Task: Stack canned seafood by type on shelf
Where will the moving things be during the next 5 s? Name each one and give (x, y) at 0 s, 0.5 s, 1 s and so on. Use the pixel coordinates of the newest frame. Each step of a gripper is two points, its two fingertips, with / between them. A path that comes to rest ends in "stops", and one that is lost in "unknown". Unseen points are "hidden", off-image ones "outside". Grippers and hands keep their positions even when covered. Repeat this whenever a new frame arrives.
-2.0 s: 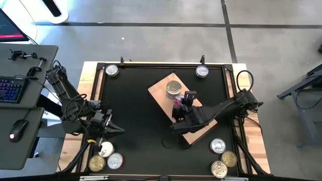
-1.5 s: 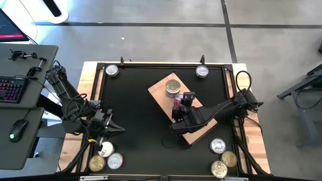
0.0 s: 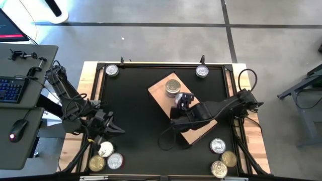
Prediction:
red can with silver lid: (116, 161) (117, 160) (118, 158) (126, 153) (142, 147) (151, 148) (151, 148) (151, 148) (149, 148) (149, 148) hidden
left gripper: (125, 131)/(124, 133) (122, 138)/(121, 145) (120, 145)/(118, 157) (126, 146)/(124, 161) (143, 140)/(142, 155) (151, 140)/(150, 155) (150, 140)/(149, 155) stops
right gripper: (173, 101)/(191, 104) (165, 119)/(178, 127) (157, 138)/(165, 150) (152, 149)/(157, 164) (153, 150)/(158, 165) (153, 148)/(157, 162) (149, 142)/(152, 158) (147, 141)/(150, 157) (146, 141)/(149, 157) stops

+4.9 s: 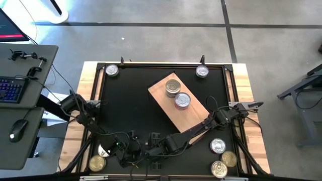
red can with silver lid: hidden hidden (146, 149) (145, 150) (144, 150) (144, 150) (142, 145) (153, 127) (173, 103) (183, 98) (182, 96)
left gripper: (148, 141)/(147, 156) (148, 140)/(147, 157) (136, 139)/(135, 158) (129, 147)/(128, 158) (124, 153)/(123, 158) (126, 154)/(125, 157) (130, 153)/(130, 156) (139, 154)/(139, 156) (151, 156)/(150, 158) (146, 158)/(146, 160) (148, 154)/(148, 156)
right gripper: (144, 142)/(148, 156) (143, 142)/(147, 156) (143, 143)/(148, 156) (142, 143)/(148, 156) (141, 144)/(148, 156) (141, 144)/(148, 156) (140, 139)/(145, 152) (150, 125)/(157, 130) (168, 108)/(179, 99) (177, 104)/(190, 95) (177, 102)/(188, 93)

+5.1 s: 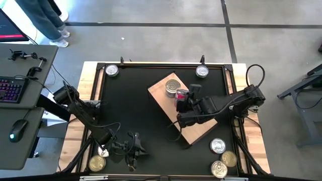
left gripper: (148, 153)/(148, 155) (149, 153)/(148, 155) (149, 153)/(148, 155) (149, 153)/(148, 155) (148, 153)/(147, 155) (140, 156)/(139, 158) (130, 159)/(129, 161) (133, 155)/(132, 157) (137, 152)/(136, 154) stops
right gripper: (177, 102)/(188, 92) (177, 103)/(188, 93) (177, 104)/(188, 93) (177, 104)/(189, 93) (176, 104)/(190, 92) (174, 105)/(189, 92) (179, 128)/(192, 116) (197, 151)/(211, 140) (204, 156)/(219, 146) (202, 157)/(216, 147) (200, 159)/(212, 149)

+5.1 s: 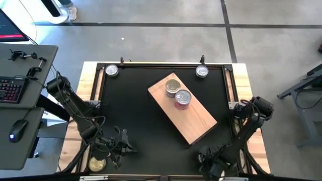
silver can with pink label: hidden hidden (186, 165) (173, 164) (163, 156) hidden hidden (151, 134) stops
right gripper: (200, 159)/(212, 149) (192, 166)/(200, 154) (183, 171)/(188, 158) (171, 171)/(174, 157) (161, 161)/(162, 147) (154, 148)/(154, 134) (156, 148)/(155, 131) (181, 171)/(186, 156) (203, 176)/(212, 165) (205, 171)/(218, 162) (207, 163)/(220, 154)

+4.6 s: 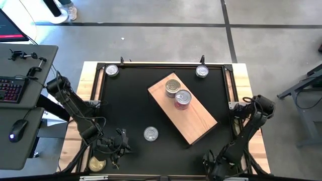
left gripper: (133, 150)/(133, 152) (135, 148)/(135, 150) (136, 146)/(135, 148) (134, 146)/(134, 148) (132, 143)/(132, 145) (128, 141)/(127, 143) (126, 139)/(126, 141) (132, 145)/(131, 147) (144, 144)/(143, 153) (151, 142)/(149, 155) (152, 143)/(150, 157)
right gripper: (206, 169)/(219, 161) (207, 161)/(221, 153) (207, 153)/(220, 143) (206, 143)/(216, 131) (183, 136)/(193, 122) (157, 141)/(160, 124) (148, 143)/(149, 128) (149, 151)/(149, 137) (150, 154)/(150, 140) stops

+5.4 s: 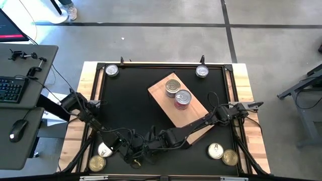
silver can with pink label: hidden hidden (159, 148) hidden hidden hidden hidden (151, 154) hidden hidden hidden
left gripper: (153, 142)/(151, 157) (153, 142)/(151, 157) (153, 143)/(151, 157) (154, 143)/(152, 157) (156, 143)/(153, 157) (157, 142)/(155, 156) (154, 142)/(152, 157) (145, 143)/(143, 157) (139, 149)/(137, 157) (134, 153)/(133, 156) (138, 155)/(137, 158)

